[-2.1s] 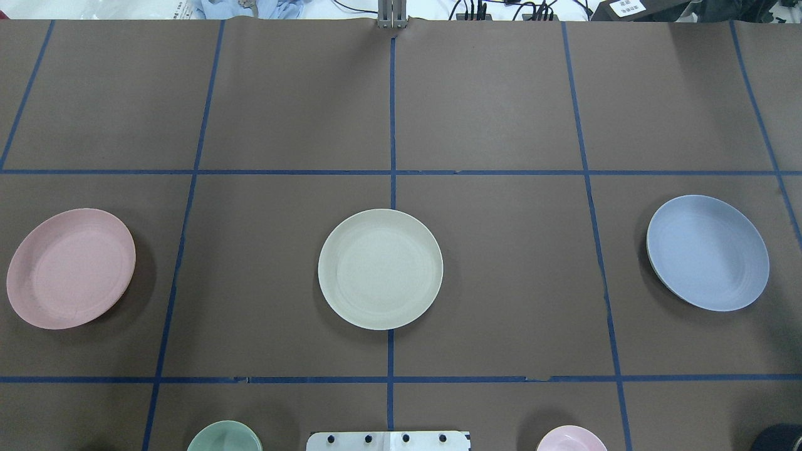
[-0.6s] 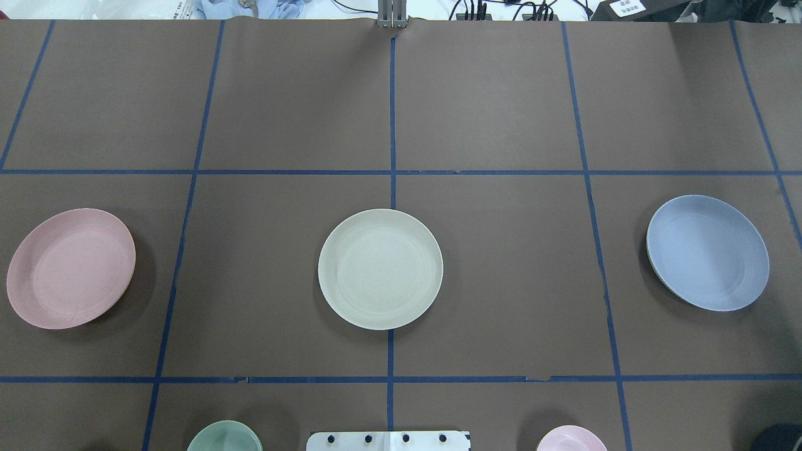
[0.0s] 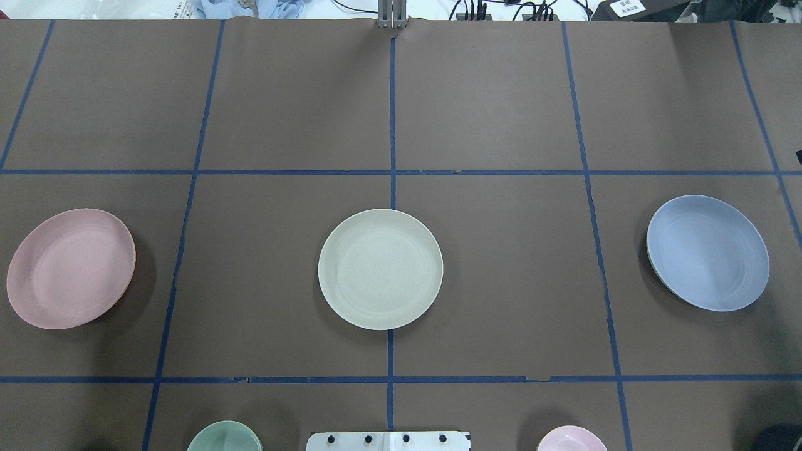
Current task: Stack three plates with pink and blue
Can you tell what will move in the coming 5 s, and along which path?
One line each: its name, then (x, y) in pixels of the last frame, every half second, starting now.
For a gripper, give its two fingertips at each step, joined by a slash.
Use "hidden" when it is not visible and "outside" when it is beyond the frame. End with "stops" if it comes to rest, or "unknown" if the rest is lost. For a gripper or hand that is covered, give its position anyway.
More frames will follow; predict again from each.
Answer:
pink plate: (71, 268) (71, 268) (71, 268) (71, 268) (78, 272) (98, 270) (154, 224) (237, 227) (326, 246) (375, 261) (380, 268)
robot's left gripper: outside outside outside/(20, 240) (7, 244)/(39, 256) (27, 253)/(43, 259) (47, 253)/(49, 254) (94, 203)/(96, 204) (213, 199)/(215, 199) (296, 243)/(298, 243) (309, 248)/(314, 248) (255, 213)/(295, 218)
robot's right gripper: (800, 158)/outside (784, 158)/outside (785, 160)/outside (787, 163)/outside (788, 164)/outside (788, 163)/outside (787, 163)/outside (787, 163)/outside (787, 164)/outside (787, 163)/outside (784, 178)/outside

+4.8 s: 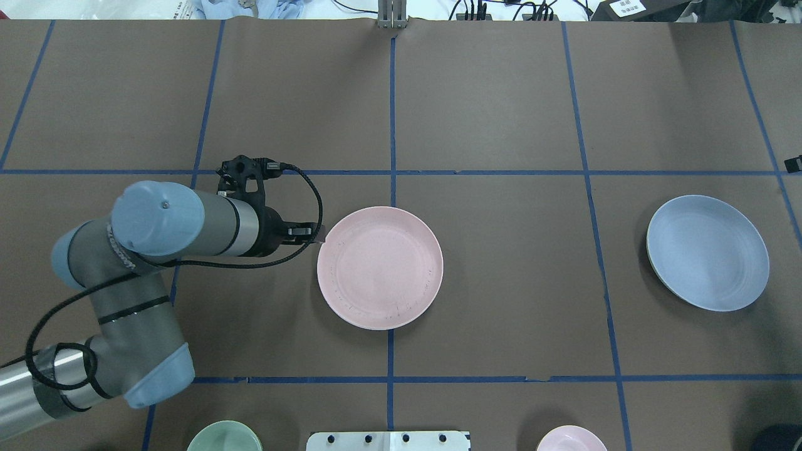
blue plate: (708, 253) (708, 253) (708, 253) (704, 251) (681, 238) (639, 197) (540, 167) (443, 203) (388, 265) (378, 276) (377, 274)
robot's left gripper: (286, 236)/(315, 235) (180, 176)/(221, 190) (130, 157)/(171, 176) (129, 156)/(170, 175) (129, 155)/(170, 175) (113, 150)/(154, 169) (16, 115)/(57, 143) outside outside outside outside
robot's right gripper: (787, 168)/outside (770, 207)/outside (751, 244)/(788, 236) (748, 253)/(765, 249) (736, 237)/(737, 237) (699, 183)/(700, 183) (601, 151)/(603, 151) (491, 206)/(493, 206) (448, 262)/(450, 262) (433, 265)/(439, 265) (428, 216)/(471, 220)

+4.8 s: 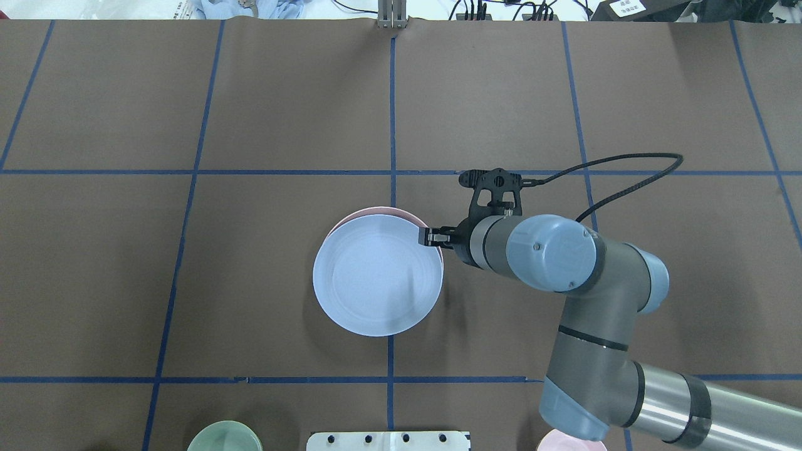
robot's right gripper: (426, 237)/(458, 239) (461, 176)/(511, 179) (607, 134)/(656, 122) (799, 177)/outside outside outside stops

